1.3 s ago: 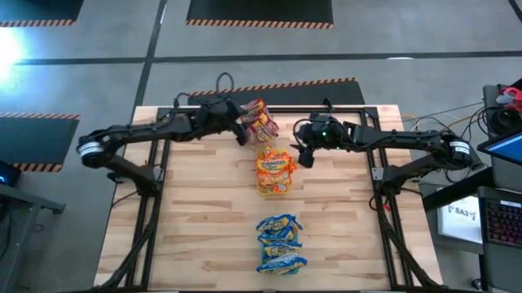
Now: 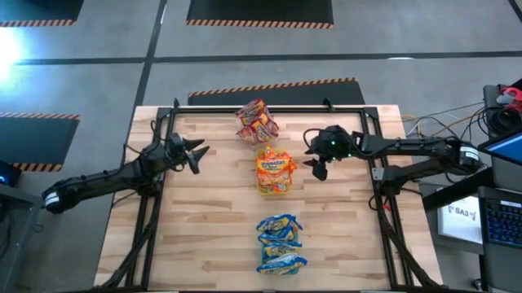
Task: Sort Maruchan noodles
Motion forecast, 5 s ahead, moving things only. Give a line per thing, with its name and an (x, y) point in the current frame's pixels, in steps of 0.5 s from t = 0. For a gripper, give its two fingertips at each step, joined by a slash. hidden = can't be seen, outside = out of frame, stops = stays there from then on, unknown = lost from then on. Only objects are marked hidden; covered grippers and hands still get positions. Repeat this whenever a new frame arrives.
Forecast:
robot's left gripper: (205, 141)/(209, 146) (205, 142)/(209, 147) (205, 141)/(209, 147) (204, 139)/(208, 145) (200, 136)/(204, 142) (196, 133)/(199, 139) (195, 133)/(198, 139) (195, 133)/(199, 139) (191, 128)/(196, 133) (181, 118)/(186, 122) (180, 118)/(186, 122)
robot's right gripper: (303, 162)/(304, 154) (304, 163)/(306, 155) (304, 163)/(306, 154) (310, 165)/(312, 157) (321, 168)/(322, 159) (324, 166)/(325, 157) (326, 164)/(327, 155) (329, 162)/(330, 152) (331, 150)/(334, 142) (339, 135)/(345, 128) (343, 130)/(350, 123)

